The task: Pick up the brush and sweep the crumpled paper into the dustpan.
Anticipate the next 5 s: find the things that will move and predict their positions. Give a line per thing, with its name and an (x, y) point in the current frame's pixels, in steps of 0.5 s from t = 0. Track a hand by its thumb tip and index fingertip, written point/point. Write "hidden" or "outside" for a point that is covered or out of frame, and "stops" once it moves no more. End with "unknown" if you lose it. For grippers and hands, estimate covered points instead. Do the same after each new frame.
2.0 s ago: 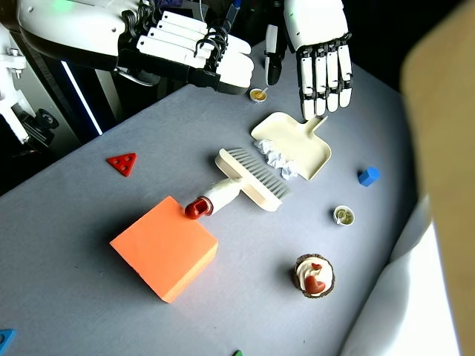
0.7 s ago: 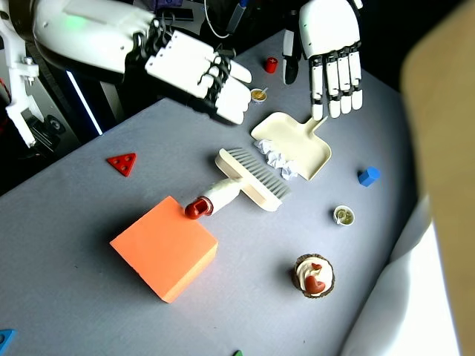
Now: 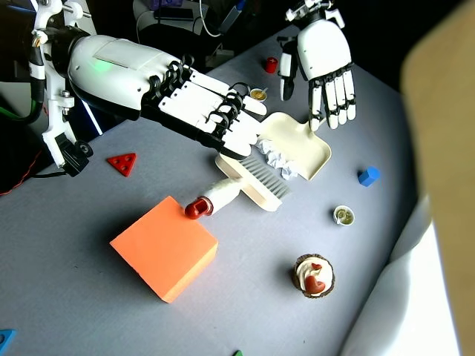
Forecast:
cream dustpan: (292, 145) (292, 145) (292, 145) (292, 145) (290, 144) (279, 134) (280, 136) (283, 140) (285, 143) (287, 146) (289, 148)
crumpled paper ball: (264, 147) (264, 147) (264, 147) (264, 147) (263, 148) hidden (254, 142) stops
crumpled paper ball: (276, 159) (276, 159) (276, 159) (276, 159) (273, 159) (259, 156) (259, 156) hidden hidden hidden (259, 156)
crumpled paper ball: (289, 171) (289, 171) (289, 171) (289, 171) (287, 171) (278, 167) stops
left robot hand: (199, 102)/(265, 111) (199, 104)/(263, 113) (202, 108)/(263, 120) (204, 113)/(262, 129) (205, 127)/(258, 139) (200, 152)/(266, 141) (200, 177)/(272, 155) (207, 183)/(278, 171) (211, 192)/(279, 181) (214, 200)/(280, 192) (219, 210)/(274, 201)
right robot hand: (286, 99)/(314, 130) (294, 103)/(329, 129) (291, 109)/(324, 133) (289, 115)/(319, 136) (290, 115)/(314, 132) (295, 113)/(310, 125) (298, 114)/(310, 128) (304, 119)/(315, 132) (306, 120)/(317, 134) (308, 122)/(320, 135) (309, 124)/(323, 136)

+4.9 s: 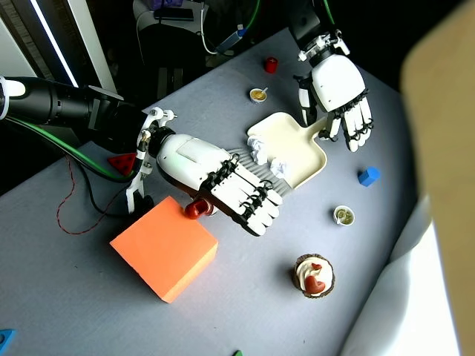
cream brush with red-tipped handle: (239, 185) (239, 183) (235, 179) (247, 163) (249, 150) (247, 147) (248, 145) (250, 143) (247, 141) (247, 147) (240, 149)
crumpled paper ball: (259, 156) (258, 156) (272, 144) (275, 141) hidden (272, 144) hidden hidden hidden (273, 141) (275, 139)
crumpled paper ball: (279, 168) (280, 166) (280, 156) (280, 153) (279, 156) (279, 156) hidden hidden (279, 149) (283, 148) (283, 148)
orange cube: (165, 248) (163, 248) (163, 250) (173, 256) stops
left robot hand: (217, 207)/(281, 200) (225, 224)/(249, 204) (212, 224)/(241, 204) (233, 209)/(253, 188) (246, 193)/(258, 170) (244, 187)/(256, 165) (245, 183)/(257, 163) (247, 182)/(260, 161) (247, 185)/(257, 161) (244, 187)/(254, 167) (232, 191)/(243, 170)

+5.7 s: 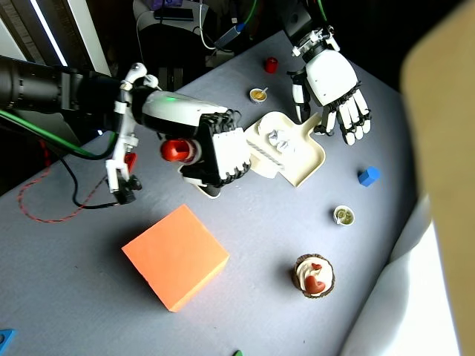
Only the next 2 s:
cream brush with red-tipped handle: (230, 152) (221, 157) (214, 158) (212, 153) (210, 151)
left robot hand: (216, 196)/(226, 175) (206, 200)/(218, 178) (201, 192)/(226, 172) (201, 169)/(260, 153) (202, 154)/(281, 142)
right robot hand: (304, 122)/(318, 131) (298, 125)/(331, 141) (295, 125)/(341, 147) (296, 120)/(346, 145) (296, 116)/(349, 144)

